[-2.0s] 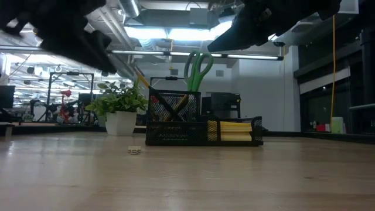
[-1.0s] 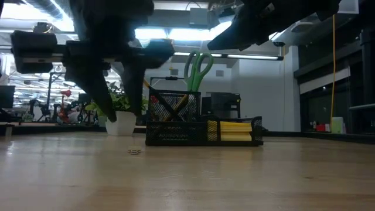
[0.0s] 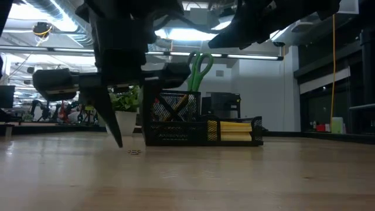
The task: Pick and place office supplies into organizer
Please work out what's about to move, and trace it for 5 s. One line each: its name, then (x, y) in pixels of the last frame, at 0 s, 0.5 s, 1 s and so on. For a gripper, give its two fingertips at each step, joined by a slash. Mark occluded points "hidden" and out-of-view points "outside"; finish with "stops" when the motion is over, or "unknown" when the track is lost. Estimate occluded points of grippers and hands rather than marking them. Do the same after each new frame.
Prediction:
gold binder clip: (134, 150) (134, 150) (134, 150) (132, 150) (126, 151) (124, 151) (125, 151) (133, 147) (150, 135) (170, 118) (173, 115)
robot's left gripper: (145, 138)/(123, 143) (150, 140)/(128, 145) (143, 147)/(120, 150) (135, 149)/(111, 152) (129, 151)/(113, 152) (134, 151)/(113, 153) (130, 151)/(115, 153) (130, 150)/(121, 152) (158, 114)/(152, 116) (170, 111)/(167, 113) (171, 111)/(167, 113)

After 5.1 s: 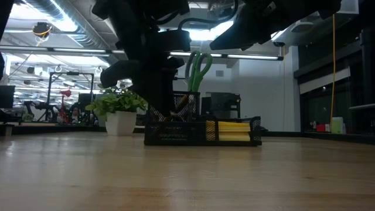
gold binder clip: (173, 115) (165, 135) stops
blue eraser: hidden hidden hidden hidden hidden hidden hidden hidden hidden (120, 94) (161, 94)
robot's left gripper: (171, 110)/(167, 113) (170, 108)/(164, 112) (127, 70)/(118, 69) (42, 69)/(3, 63) outside outside outside outside outside (109, 97)/(108, 98) (150, 94)/(150, 95)
robot's right gripper: (210, 47)/(210, 47) (210, 47)/(210, 47) (210, 47)/(210, 47) (212, 49)/(212, 49) (215, 50)/(215, 50) (217, 50)/(216, 51) (220, 46)/(220, 47) (220, 46)/(220, 47) (220, 47)/(219, 47) (219, 50)/(219, 51) (210, 81)/(210, 81)

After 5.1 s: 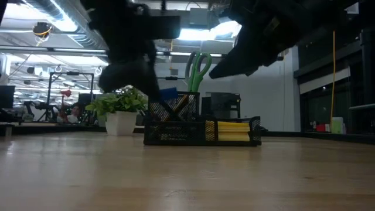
blue eraser: (166, 94) (184, 102) (180, 112) (176, 126) (174, 135) stops
robot's left gripper: (155, 94)/(155, 95) (176, 102)/(176, 103) (170, 111)/(171, 112) (170, 113)/(170, 116) (171, 94)/(169, 98) (79, 59)/(62, 59) outside outside outside outside outside
robot's right gripper: (210, 78)/(210, 78) (212, 69)/(212, 70) (212, 69)/(212, 69) (211, 67)/(211, 67) (212, 67)/(211, 67) (199, 38)/(198, 39) (191, 14)/(191, 14) (192, 14)/(192, 15) (192, 9)/(191, 10) stops

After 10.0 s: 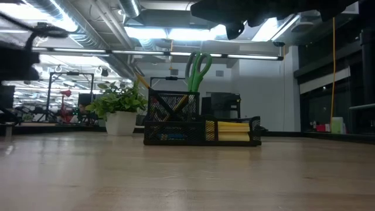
small metallic binder clip: hidden (132, 141) (132, 141) (132, 141) (132, 141) (132, 141) (132, 141) (132, 139) (129, 133) (127, 127) (144, 121)
robot's left gripper: outside (25, 130)/(24, 131) (100, 120)/(96, 124) (116, 112)/(114, 112) (128, 106)/(124, 107) (133, 135)/(128, 138) (136, 141)/(131, 143) (135, 142)/(130, 143) (136, 140)/(133, 141) (129, 128)/(126, 128) (128, 102)/(123, 102)
robot's right gripper: (192, 10)/(192, 10) (192, 10)/(192, 11) (192, 10)/(192, 10) (193, 6)/(193, 7) (189, 15)/(189, 15) (190, 25)/(190, 25) (191, 28)/(191, 29) stops

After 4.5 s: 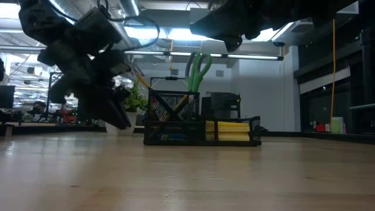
blue eraser: (174, 135) (176, 135) (178, 135) (180, 135) stops
small metallic binder clip: (127, 127) (144, 121) (161, 114) (178, 108) hidden hidden hidden hidden hidden hidden hidden
robot's left gripper: (129, 128)/(126, 128) (128, 102)/(123, 102) (155, 82)/(153, 83) (175, 100)/(173, 102) (174, 114)/(172, 118) (175, 97)/(172, 102) (145, 56)/(143, 57) (120, 46)/(120, 46) (107, 45)/(107, 45) (106, 50)/(106, 50) (107, 54)/(107, 54)
robot's right gripper: (191, 30)/(191, 30) (191, 30)/(191, 30) (191, 29)/(191, 29) (190, 27)/(190, 27) (190, 27)/(190, 27) (190, 27)/(190, 28) (190, 27)/(190, 27) (196, 14)/(196, 14) outside (282, 15)/(282, 15) (291, 21)/(291, 21)

